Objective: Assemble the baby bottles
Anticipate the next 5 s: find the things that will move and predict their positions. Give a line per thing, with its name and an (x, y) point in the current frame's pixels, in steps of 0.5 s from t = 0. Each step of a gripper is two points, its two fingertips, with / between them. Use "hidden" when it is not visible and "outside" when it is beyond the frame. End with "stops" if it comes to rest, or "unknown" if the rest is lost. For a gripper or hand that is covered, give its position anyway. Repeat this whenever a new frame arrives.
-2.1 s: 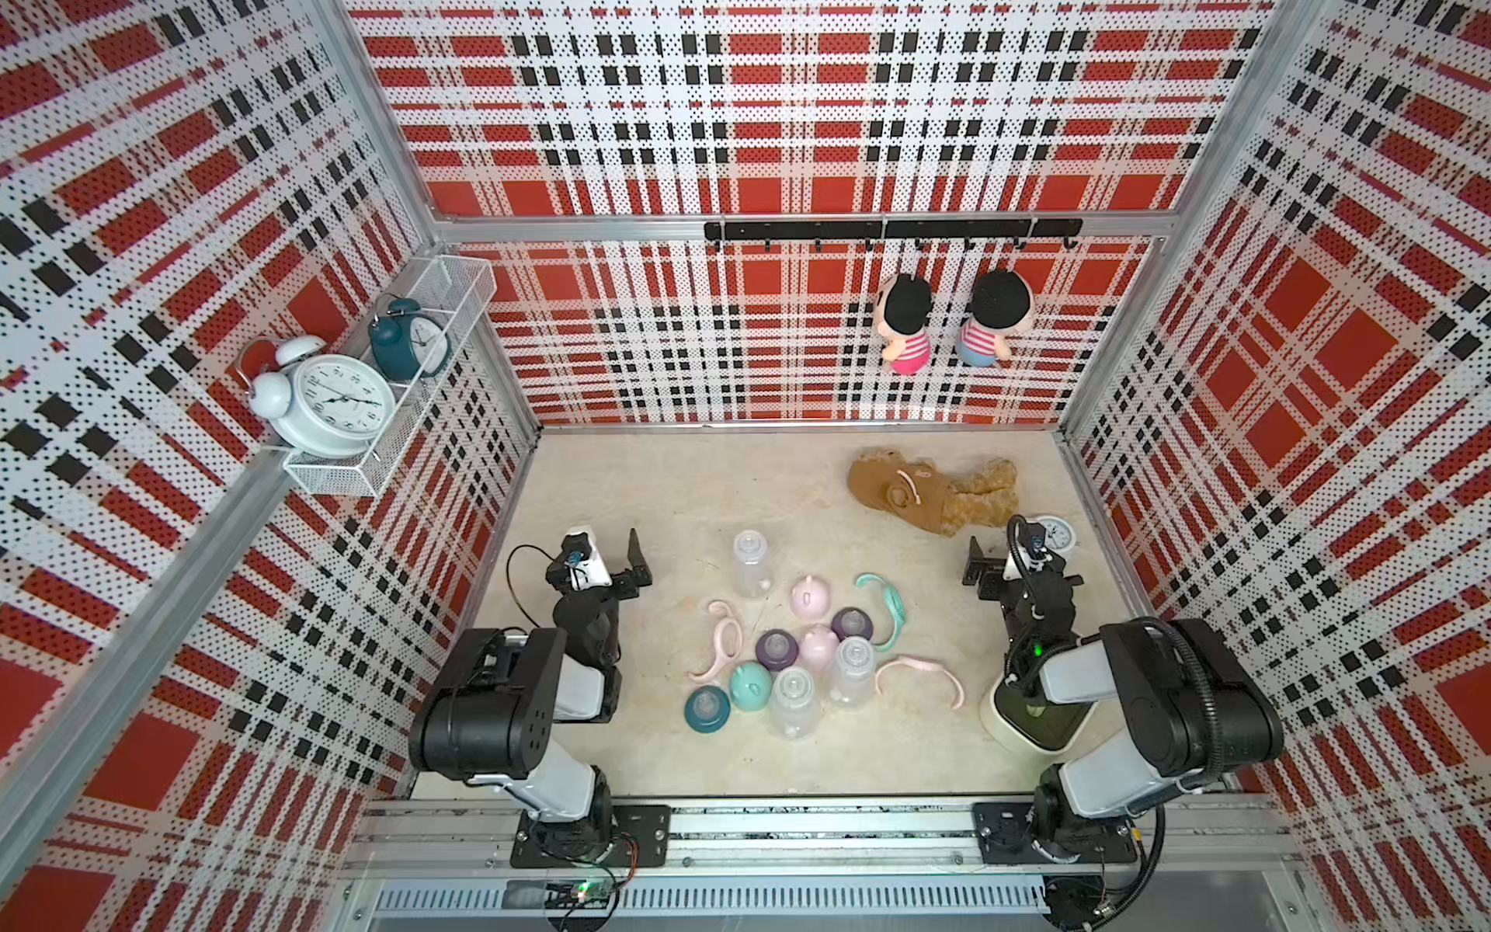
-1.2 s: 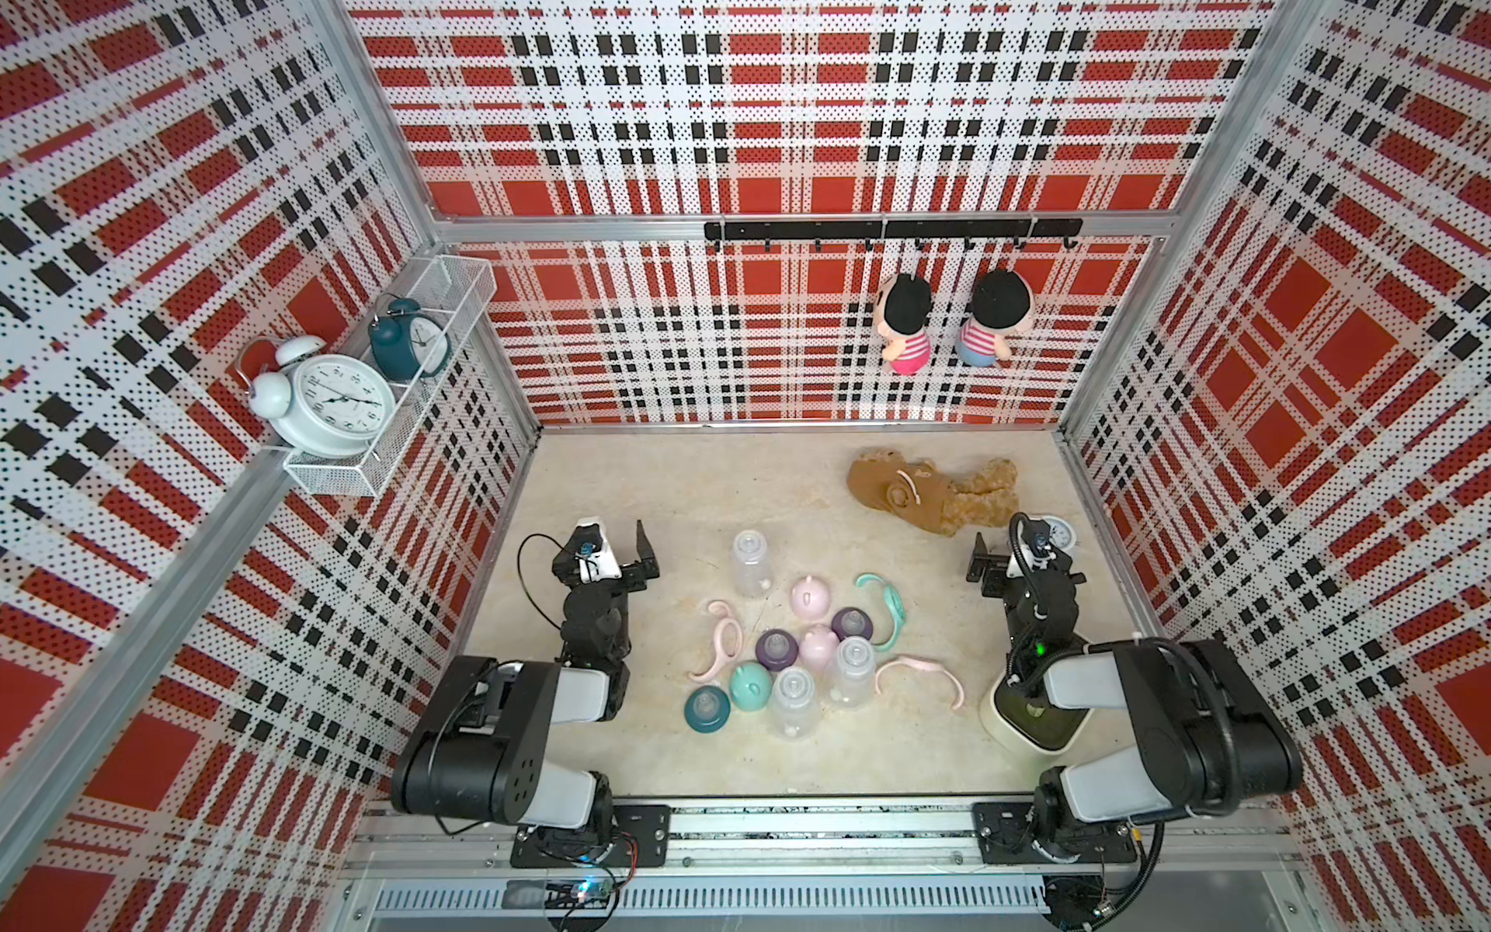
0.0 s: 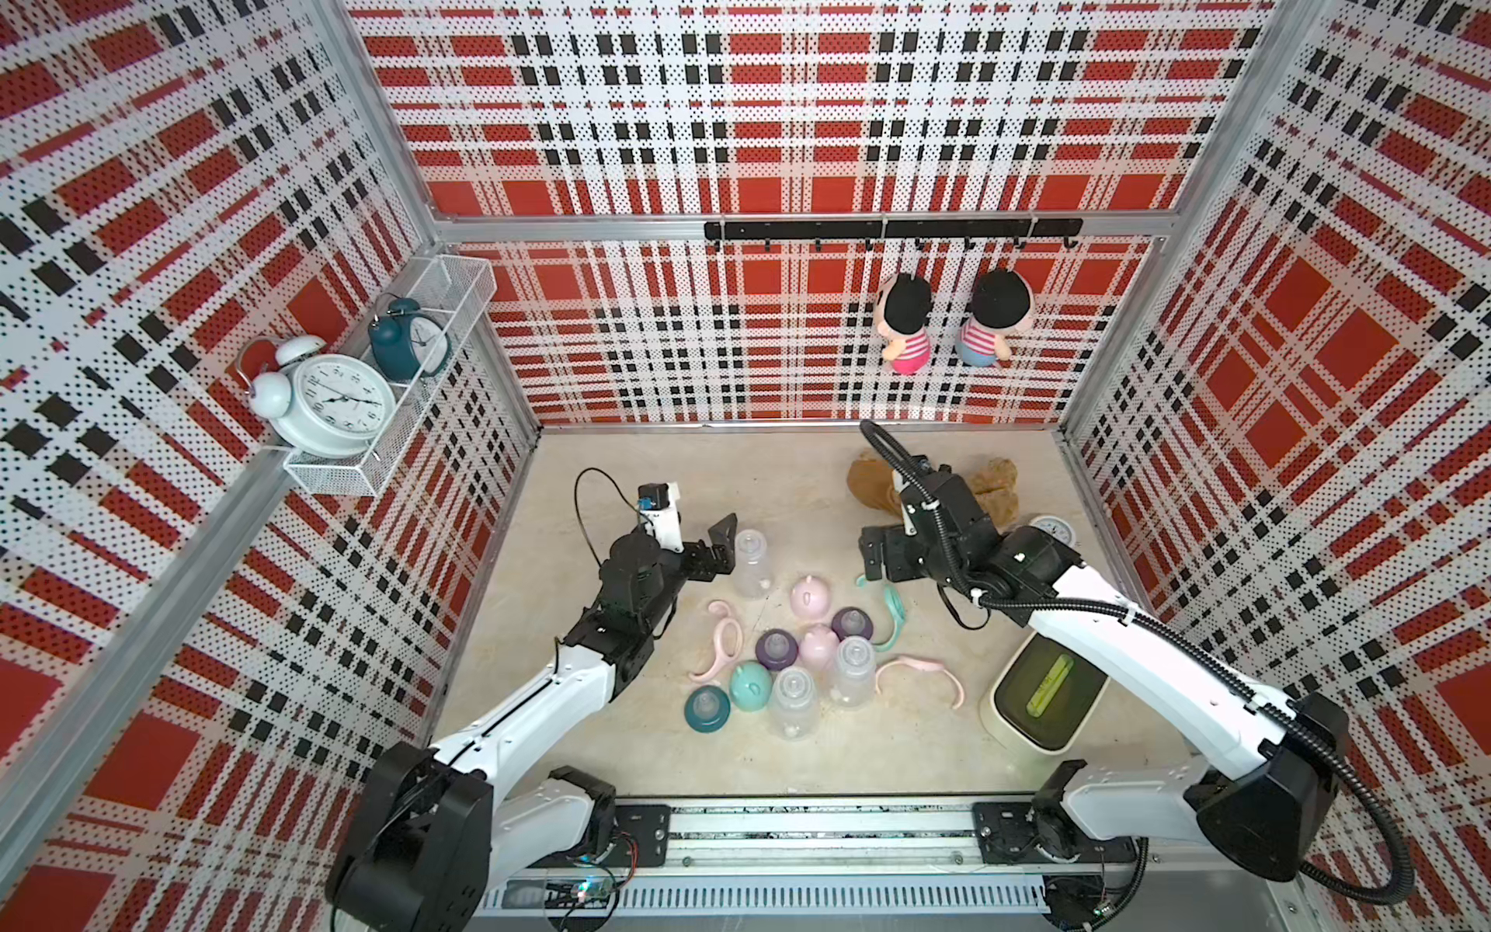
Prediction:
clear baby bottle: (853, 671) (853, 671) (853, 671) (853, 671) (852, 668) (843, 627) (833, 585) (827, 569) (824, 569) (817, 567) (805, 563)
robot's left gripper: (680, 516)/(735, 519) (695, 514)/(750, 520) (697, 516)/(753, 522) (698, 514)/(753, 522) (720, 514)/(771, 529) (767, 529)/(811, 570) (808, 560)/(838, 614) (818, 549)/(848, 603) (822, 550)/(848, 598) (812, 544)/(840, 587) (800, 540)/(830, 585)
robot's right gripper: (862, 541)/(925, 533) (835, 642)/(886, 620) (837, 668)/(884, 648) (833, 674)/(874, 658) (838, 664)/(875, 651) (855, 590)/(891, 578) (839, 559)/(869, 542) (825, 570)/(853, 552) (823, 569)/(850, 551) (850, 571)/(900, 545) (906, 641)/(955, 629)

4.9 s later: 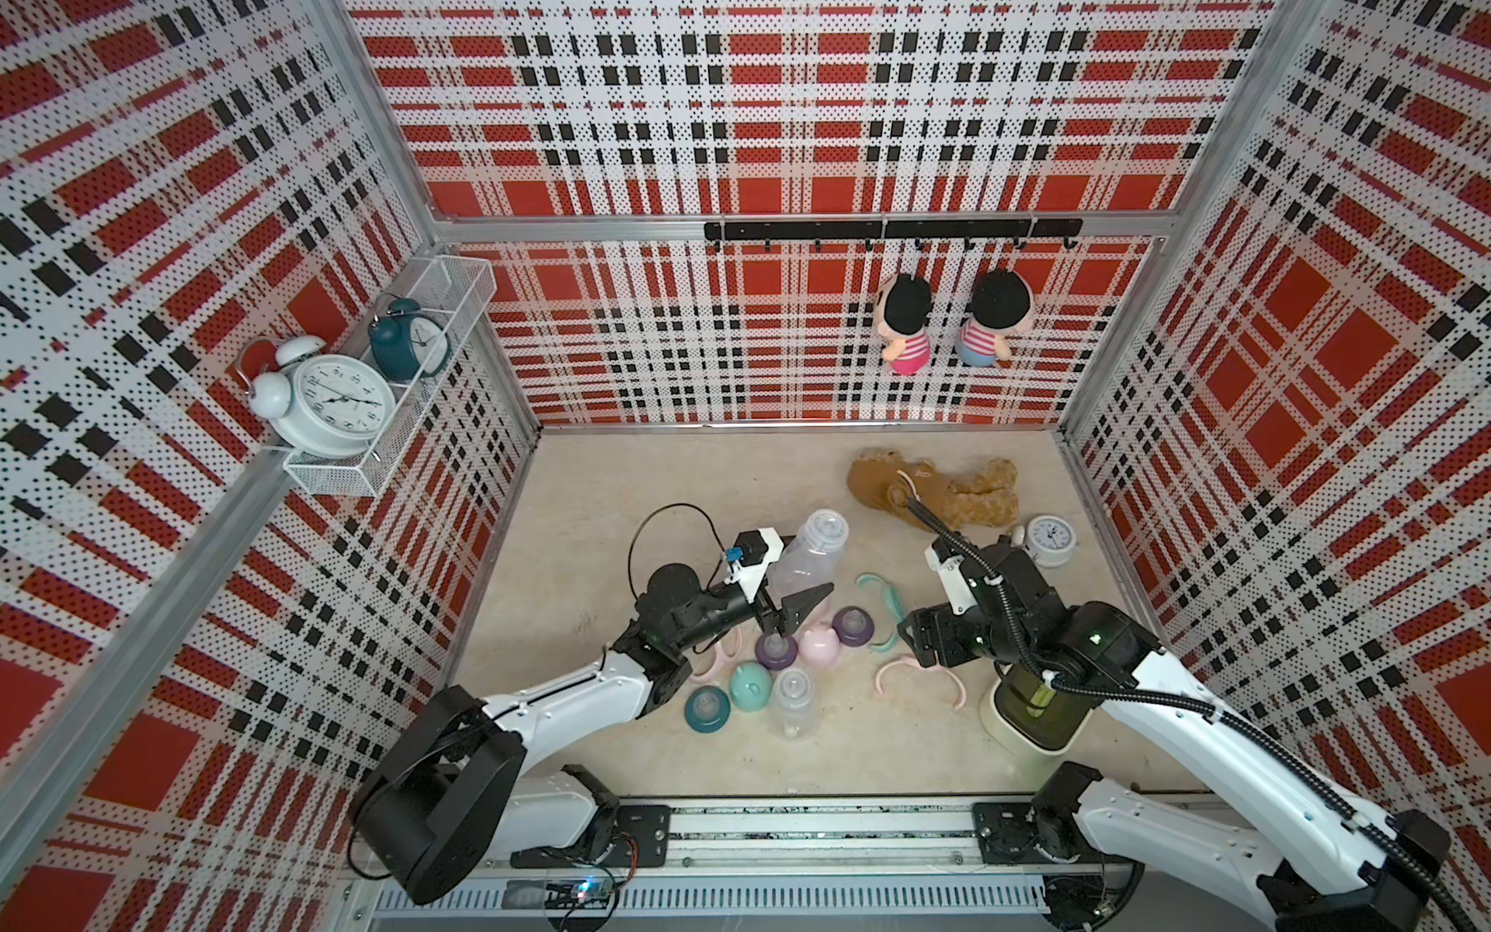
mint handle ring: (885, 608) (885, 608) (885, 608) (887, 591) (890, 576) (890, 573) (890, 573) (890, 573) (888, 530) (878, 492) (848, 501)
robot's right gripper: (902, 626)/(951, 613) (895, 622)/(936, 619) (885, 614)/(910, 610) (890, 583)/(899, 581) (885, 558)/(906, 550) (882, 554)/(920, 560) (887, 576)/(913, 586) (897, 587)/(905, 590) (917, 559)/(924, 560) (920, 504)/(928, 504) (904, 511)/(912, 509)

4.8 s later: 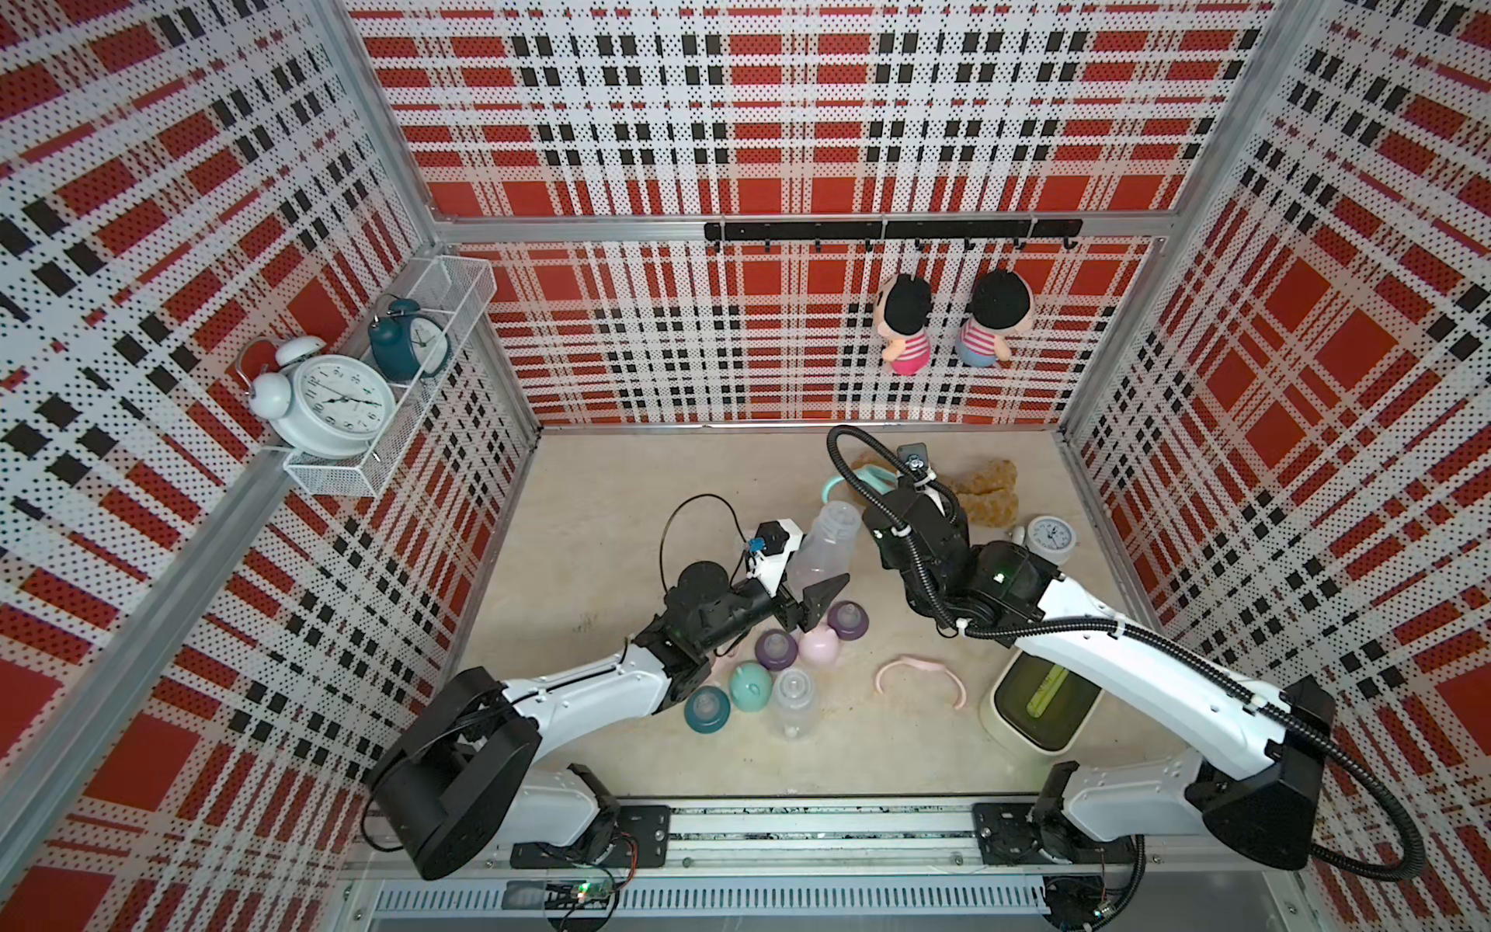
clear baby bottle: (822, 555) (822, 559) (819, 561) (819, 563) (818, 564) (815, 561) (808, 552) (778, 529) (720, 494) (688, 448) (670, 431)
mint handle ring: (857, 489) (834, 520) (830, 531) (833, 537) (833, 538) (829, 535) (822, 529) (787, 513) (727, 476) (697, 429) (679, 410)
robot's left gripper: (813, 541)/(847, 578) (818, 539)/(852, 575) (820, 542)/(853, 577) (829, 545)/(862, 584) (827, 542)/(860, 580) (823, 542)/(856, 581) (812, 538)/(845, 576) (767, 517)/(804, 550) (708, 490)/(749, 510) (678, 448)/(721, 461) (661, 435)/(705, 442)
robot's right gripper: (910, 504)/(919, 502) (898, 522)/(907, 520) (896, 525)/(904, 522) (896, 522)/(904, 519) (890, 523)/(898, 519) (893, 532)/(901, 528) (864, 560)/(905, 538) (851, 589)/(910, 550) (798, 673)/(832, 619) (739, 732)/(761, 667) (712, 746)/(728, 681)

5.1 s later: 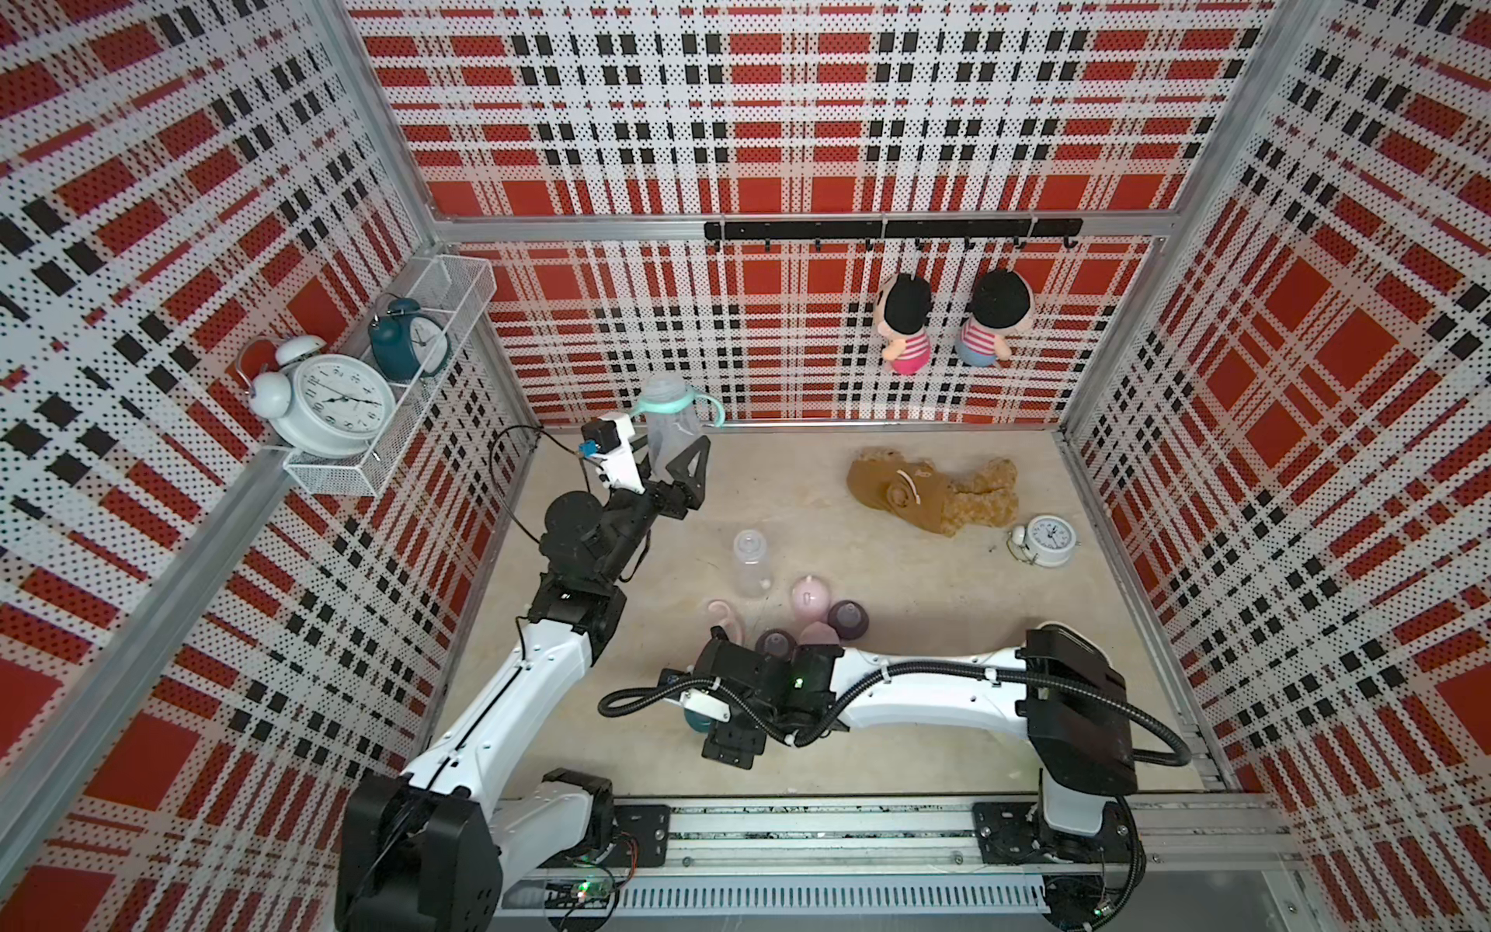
clear baby bottle: (666, 429) (666, 429) (666, 429) (666, 429) (665, 429) (657, 427) (655, 426) (658, 428) (683, 447) (752, 502) (790, 539)
mint handle ring: (676, 408) (674, 408) (673, 408) (673, 408) (672, 408) (664, 406) (662, 405) (665, 409) (690, 429) (759, 484) (798, 520)
dark teal nipple collar: (706, 708) (706, 708) hidden hidden hidden (704, 683) (698, 679) (706, 659) (758, 599) (826, 556) (858, 537)
robot's left gripper: (659, 434)/(704, 440) (658, 435)/(702, 441) (660, 437)/(704, 442) (661, 437)/(705, 442) (660, 437)/(704, 442) (646, 433)/(692, 437) (647, 438)/(691, 440) (648, 439)/(693, 441) (668, 448)/(709, 455) (743, 494)/(782, 521) (781, 528)/(816, 569)
robot's right gripper: (709, 749)/(724, 683) (702, 739)/(718, 680) (698, 741)/(713, 685) (695, 738)/(709, 687) (696, 730)/(709, 685) (700, 711)/(716, 667) (688, 698)/(705, 654) (692, 688)/(711, 644) (738, 625)/(765, 586) (808, 571)/(841, 538) (840, 545)/(876, 516)

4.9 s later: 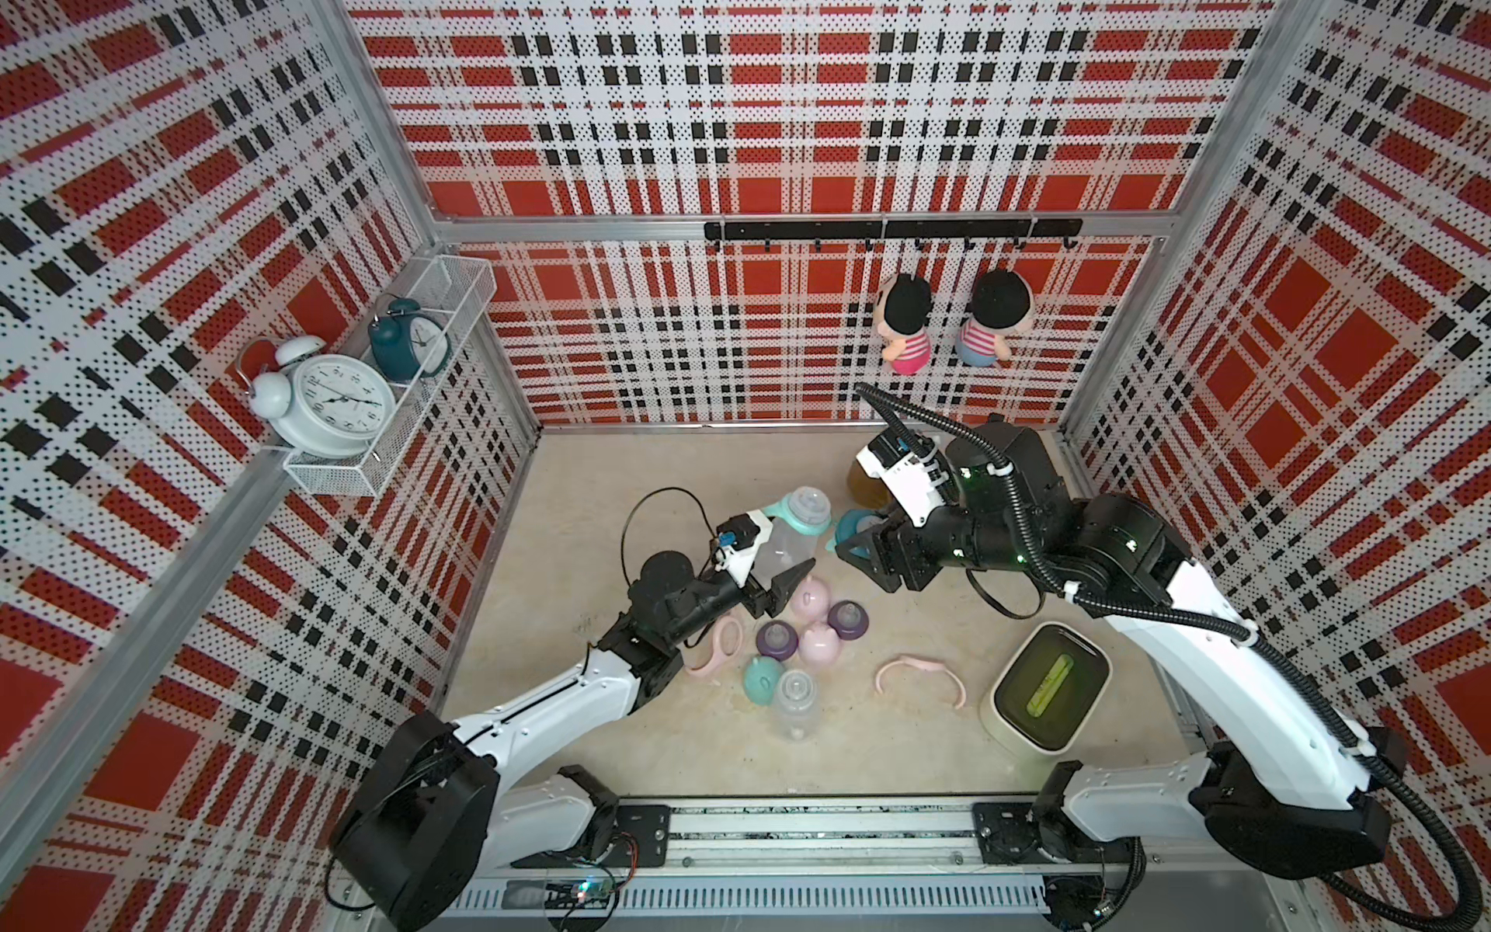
clear baby bottle: (790, 536) (793, 553) (796, 569) (799, 582) (799, 585) (799, 588) (800, 587) (806, 574) stops
mint handle ring: (797, 517) (801, 533) (805, 549) (808, 562) (808, 564) (808, 567) (810, 566) (817, 551) (825, 536) stops
dark teal nipple collar: (860, 536) (851, 540) (841, 544) (834, 548) (833, 550) (832, 553) (833, 551) (838, 536) (843, 520) stops
robot's left gripper: (776, 522)/(812, 560) (797, 543)/(829, 589) (794, 551)/(826, 596) (793, 552)/(826, 598) (793, 553)/(827, 598) (790, 559)/(824, 604) (796, 556)/(832, 599) (808, 536)/(849, 575) (810, 520)/(848, 560) (812, 522)/(841, 569) (822, 540)/(844, 589)
robot's right gripper: (841, 549)/(877, 518) (822, 543)/(857, 517) (823, 554)/(857, 530) (820, 556)/(852, 533) (819, 556)/(851, 533) (817, 566)/(847, 542) (818, 560)/(850, 542) (825, 523)/(872, 531) (846, 512)/(896, 504) (838, 565)/(874, 529) (838, 561)/(868, 515)

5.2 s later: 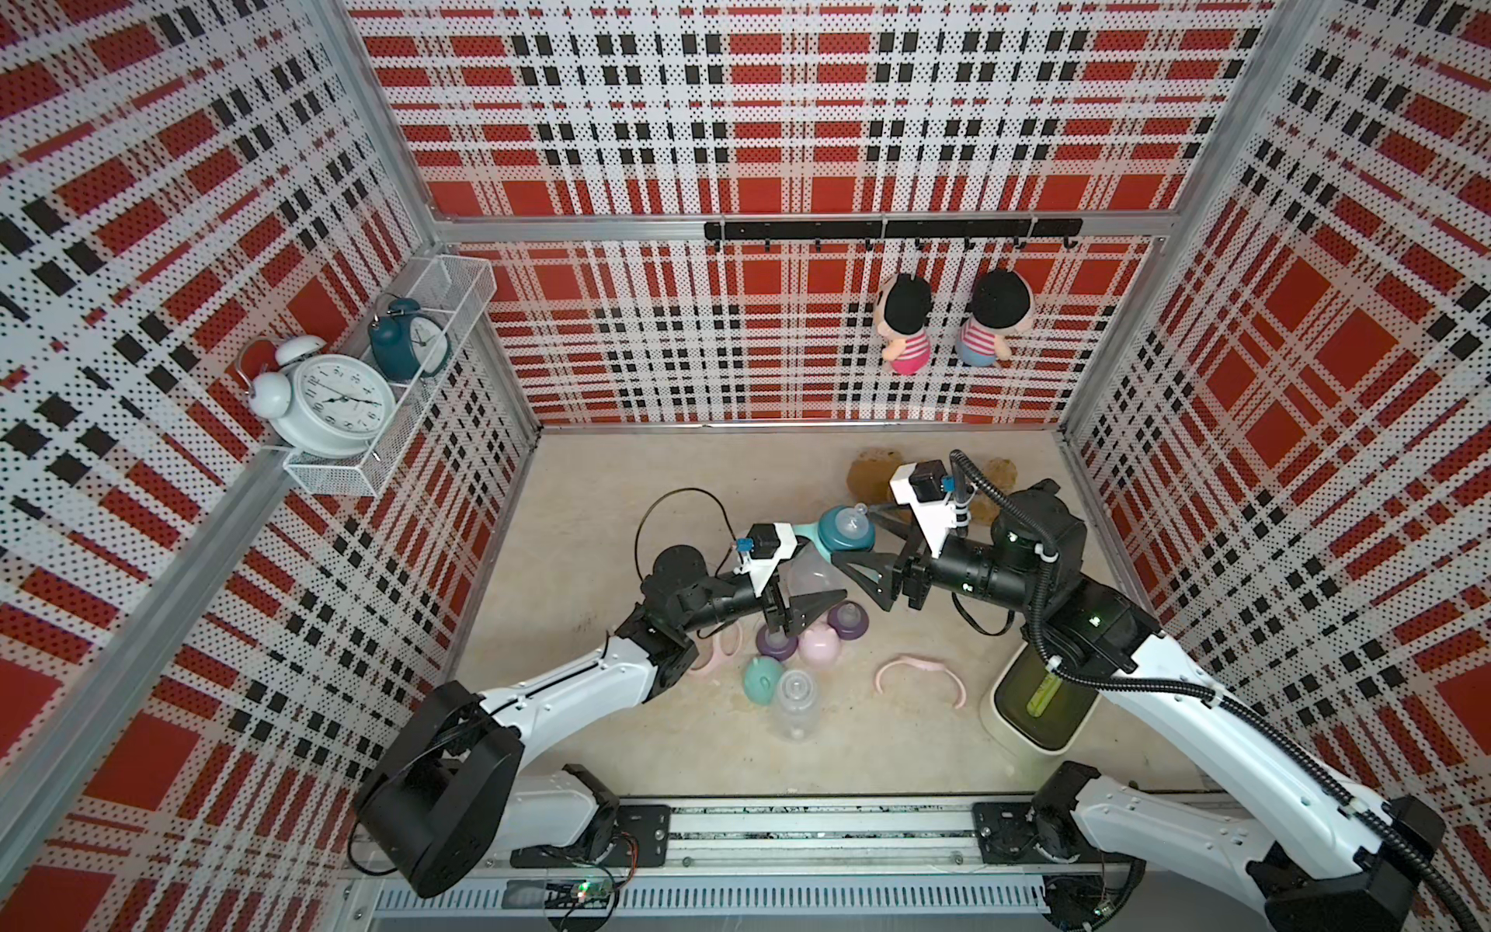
robot's left gripper: (824, 542)/(845, 592) (824, 542)/(844, 592) (823, 544)/(844, 593) (822, 548)/(843, 598) (821, 548)/(842, 597) (819, 546)/(842, 595) (820, 538)/(853, 581) (831, 527)/(869, 567) (832, 535)/(856, 581) (841, 554)/(856, 603) (839, 554)/(854, 604)
robot's right gripper: (832, 558)/(860, 513) (825, 554)/(852, 510) (821, 551)/(849, 508) (823, 540)/(845, 507) (817, 545)/(844, 505) (817, 542)/(841, 510) (822, 527)/(851, 505) (833, 513)/(884, 505) (851, 537)/(890, 502) (843, 558)/(870, 514) (835, 556)/(859, 516)

